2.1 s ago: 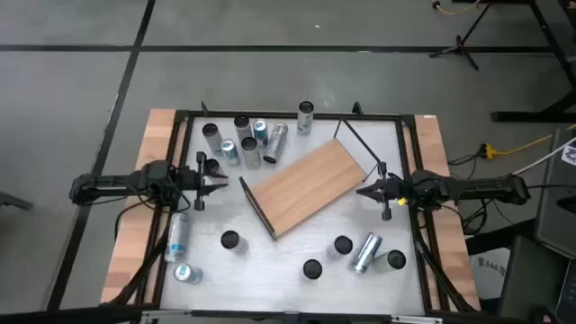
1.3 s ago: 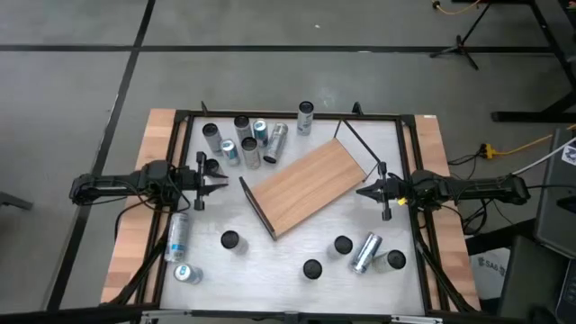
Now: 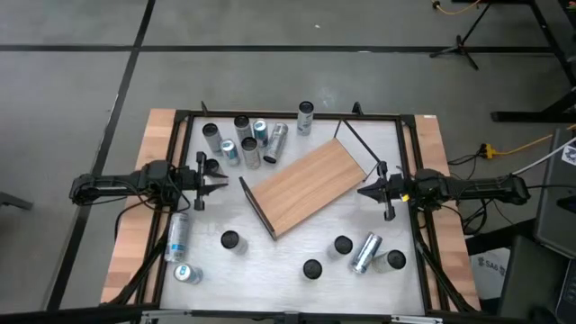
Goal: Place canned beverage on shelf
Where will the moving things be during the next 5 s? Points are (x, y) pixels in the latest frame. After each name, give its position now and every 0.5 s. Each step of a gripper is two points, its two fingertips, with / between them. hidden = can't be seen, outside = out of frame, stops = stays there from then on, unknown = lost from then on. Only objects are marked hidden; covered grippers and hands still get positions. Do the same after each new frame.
robot's right gripper: (357, 191)/(357, 191) (362, 193)/(360, 184) (371, 196)/(363, 176) (375, 176)/(370, 155) (332, 136)/(341, 115) (300, 105)/(308, 88) (299, 112)/(306, 96) (300, 116)/(307, 100) (302, 114)/(311, 99) (302, 115)/(311, 100) (297, 121)/(306, 106)

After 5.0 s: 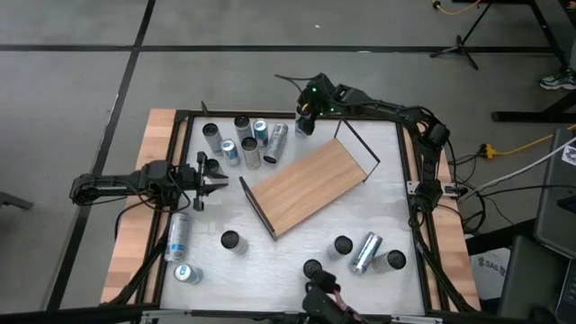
silver can with black lid: (303, 120) (304, 120) (321, 116) (326, 122) (329, 131) (331, 135) stops
robot's left gripper: (229, 179)/(229, 185) (229, 179)/(229, 185) (229, 179)/(229, 185) (229, 179)/(229, 185) (229, 179)/(229, 185) (229, 179)/(229, 185) (229, 179)/(229, 185) (229, 179)/(229, 185) (227, 175)/(227, 181) (213, 156)/(214, 163) (212, 145)/(214, 159)
robot's right gripper: (298, 121)/(306, 106) (300, 117)/(307, 107) (316, 109)/(324, 100) (325, 125)/(334, 115) (327, 131)/(336, 121) (326, 131)/(336, 121) (326, 133)/(337, 121) (325, 128)/(337, 116) (321, 114)/(333, 102) (317, 116)/(329, 104) (317, 116)/(328, 104)

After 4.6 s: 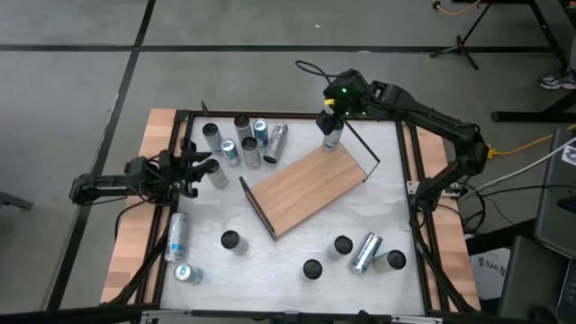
robot's left gripper: (213, 154)/(214, 161) (212, 144)/(214, 158) (208, 137)/(212, 150) (196, 123)/(202, 132) (192, 105)/(203, 112) (188, 81)/(203, 86) (204, 106)/(218, 107) (208, 114)/(222, 115) (207, 113)/(220, 114) (209, 115)/(222, 117) (203, 117)/(220, 120)
robot's right gripper: (317, 116)/(328, 104) (317, 116)/(328, 104) (316, 116)/(328, 104) (316, 115)/(328, 103) (316, 115)/(327, 103) (320, 112)/(331, 97) (335, 100)/(347, 84) (333, 106)/(343, 89) stops

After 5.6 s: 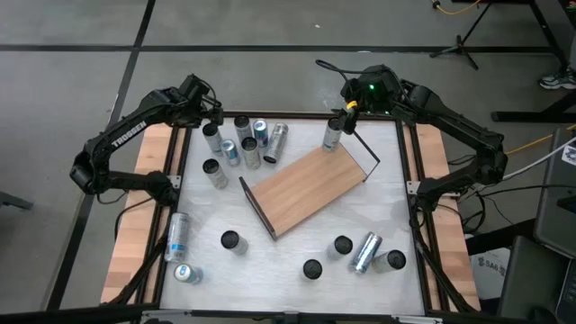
silver can with black lid: (213, 139) (213, 139) (213, 139) (213, 139) (213, 139) (211, 136) (210, 126) (223, 102) (256, 130) (282, 157) (273, 169)
robot's left gripper: (199, 122)/(218, 121) (199, 124)/(219, 122) (202, 128)/(222, 126) (203, 132)/(223, 132) (206, 133)/(219, 133) (204, 129)/(218, 131) (200, 120)/(213, 122) (211, 96)/(223, 99) (243, 105)/(251, 112) (268, 145)/(275, 154) (260, 161)/(268, 169)
robot's right gripper: (333, 109)/(342, 93) (333, 109)/(342, 93) (333, 109)/(343, 93) (333, 109)/(343, 93) (333, 110)/(343, 93) (334, 110)/(343, 94) (333, 110)/(343, 94) (333, 110)/(343, 94) (333, 111)/(343, 94) (328, 122)/(334, 105) (322, 139)/(323, 121)

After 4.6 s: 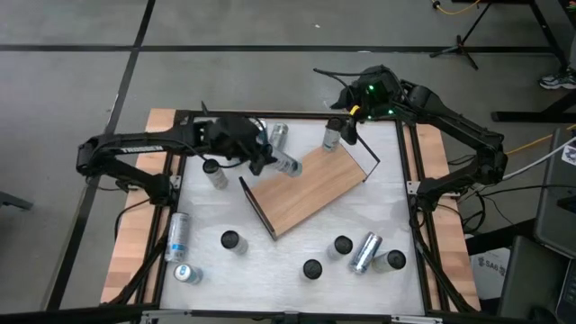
silver can with black lid: (283, 162) (271, 171) (264, 177) (265, 177) (266, 177) (266, 176) (268, 173) stops
robot's left gripper: (269, 150)/(276, 158) (257, 162)/(266, 170) (253, 164)/(262, 172) (254, 163)/(263, 171) (254, 161)/(263, 168) (253, 159)/(263, 165) (259, 156)/(270, 161) stops
robot's right gripper: (326, 127)/(331, 109) (320, 144)/(321, 126) (313, 160)/(313, 140) (297, 167)/(297, 149) (271, 176)/(275, 158) (266, 173)/(272, 155) (263, 169)/(271, 151) (265, 165)/(274, 147) (267, 166)/(276, 150) stops

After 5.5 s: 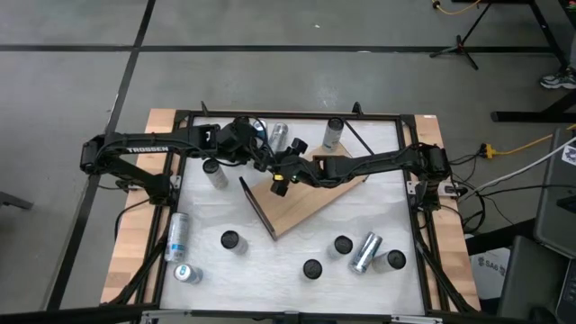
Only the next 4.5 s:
silver can with black lid: (270, 170) (282, 163) (311, 149) (328, 148) (332, 152) (325, 155) stops
robot's left gripper: (262, 154)/(274, 160) (266, 145)/(277, 152) (264, 139)/(275, 146) (265, 139)/(275, 147) (266, 138)/(276, 146) (271, 133)/(282, 141) (291, 133)/(301, 142) (298, 139)/(308, 147) stops
robot's right gripper: (270, 165)/(277, 153) (281, 164)/(287, 151) (314, 155)/(321, 143) (329, 154)/(336, 144) (326, 154)/(335, 146) (319, 155)/(328, 147) stops

